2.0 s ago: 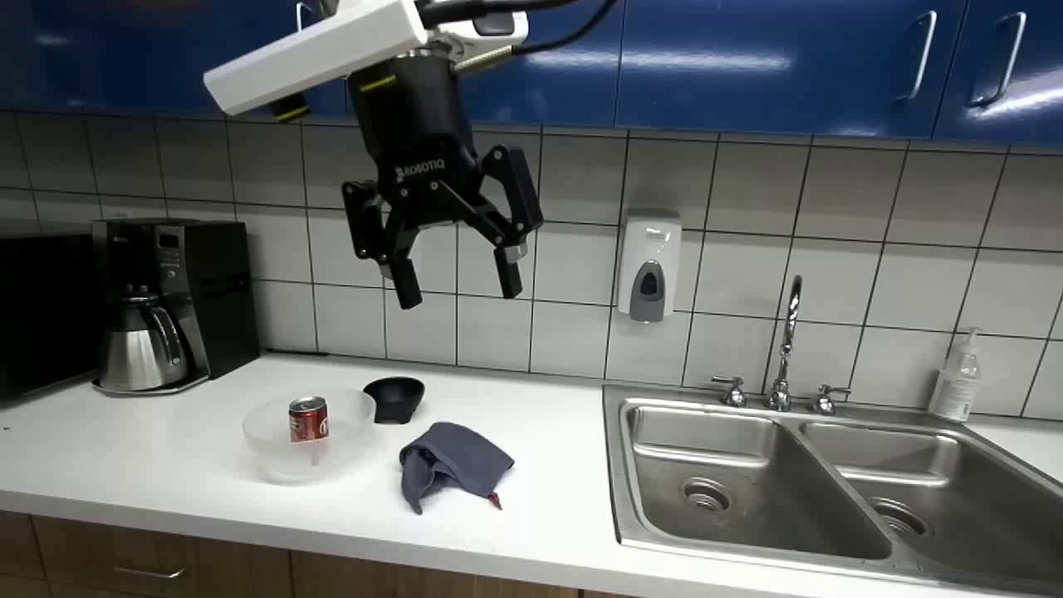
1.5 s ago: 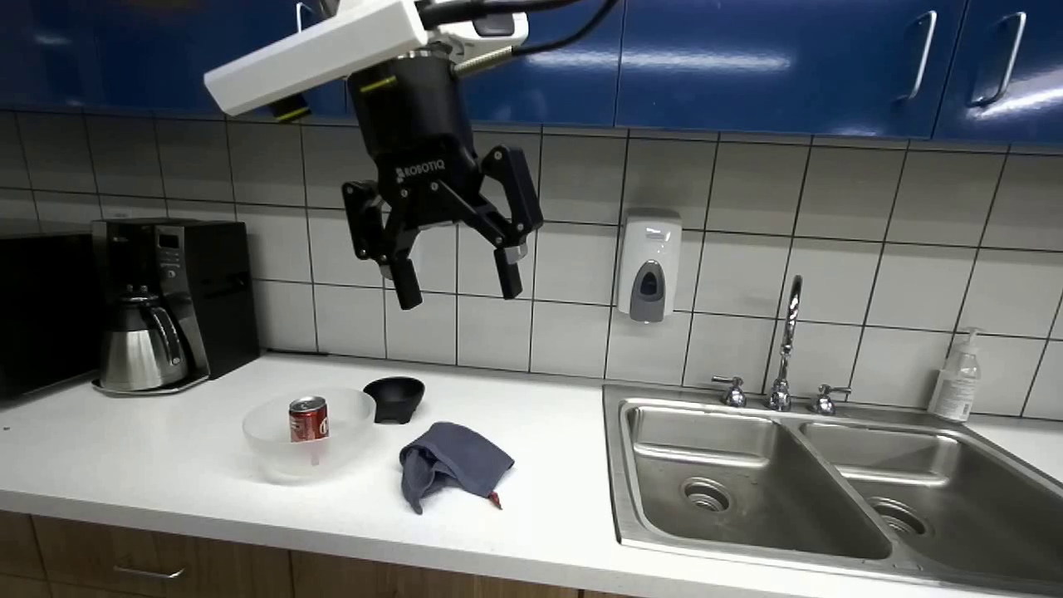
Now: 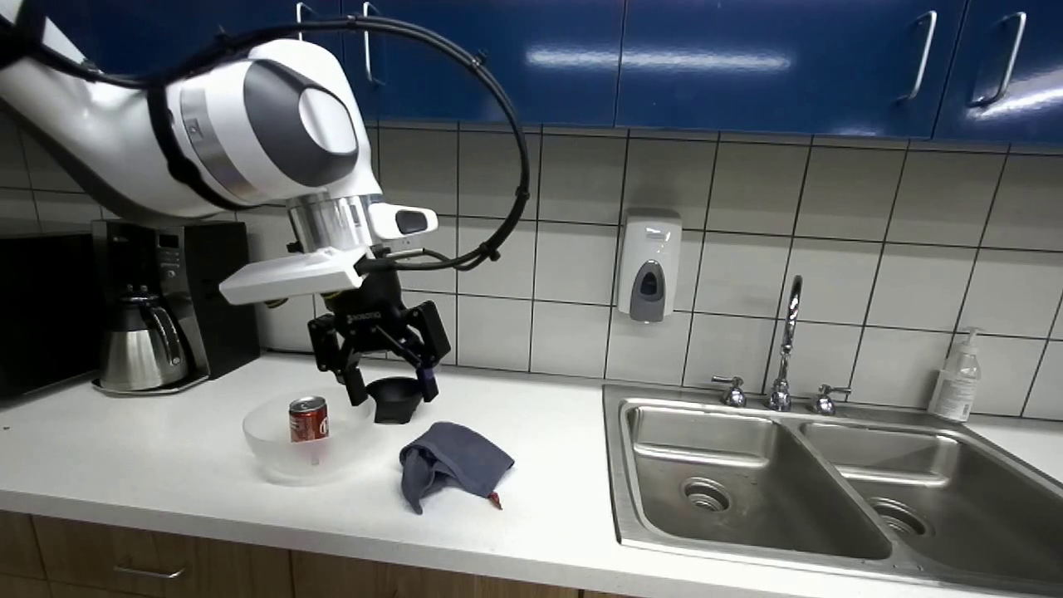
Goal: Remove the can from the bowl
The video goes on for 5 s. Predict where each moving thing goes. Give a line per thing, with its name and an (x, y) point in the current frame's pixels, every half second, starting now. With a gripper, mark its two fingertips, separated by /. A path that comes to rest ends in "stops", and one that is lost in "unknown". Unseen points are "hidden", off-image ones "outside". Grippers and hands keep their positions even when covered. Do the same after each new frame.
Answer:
red soda can: (309, 432) (309, 432) (309, 432) (309, 432) (309, 432) (309, 432) (309, 432) (309, 432) (310, 426) (315, 390) (321, 355)
gripper: (431, 397)/(363, 403) (399, 401)/(338, 404) (374, 395)/(318, 396) (354, 391)/(302, 391) (338, 384)/(288, 383) (330, 399)/(280, 399) (332, 411)/(283, 412) (331, 422)/(283, 422) (327, 421)/(294, 420) (332, 394)/(300, 392) (340, 349)/(306, 347)

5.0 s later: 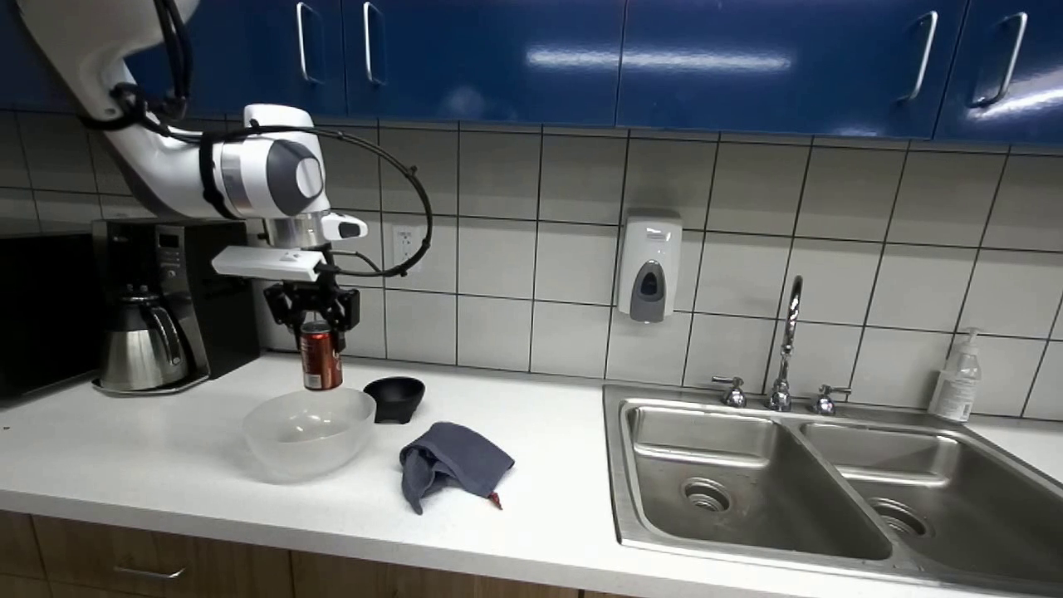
red soda can: (321, 355) (338, 361) (363, 398) (360, 433) (357, 460) (365, 473) (371, 477) (374, 479) stops
gripper: (340, 349)/(306, 347) (362, 350)/(324, 349) (386, 390)/(347, 392) (381, 424)/(341, 424) (379, 451)/(339, 450) (386, 464)/(348, 463) (391, 470)/(354, 468) (394, 469)/(357, 466) (406, 466)/(352, 462) (420, 460)/(365, 456) (432, 432)/(376, 430)

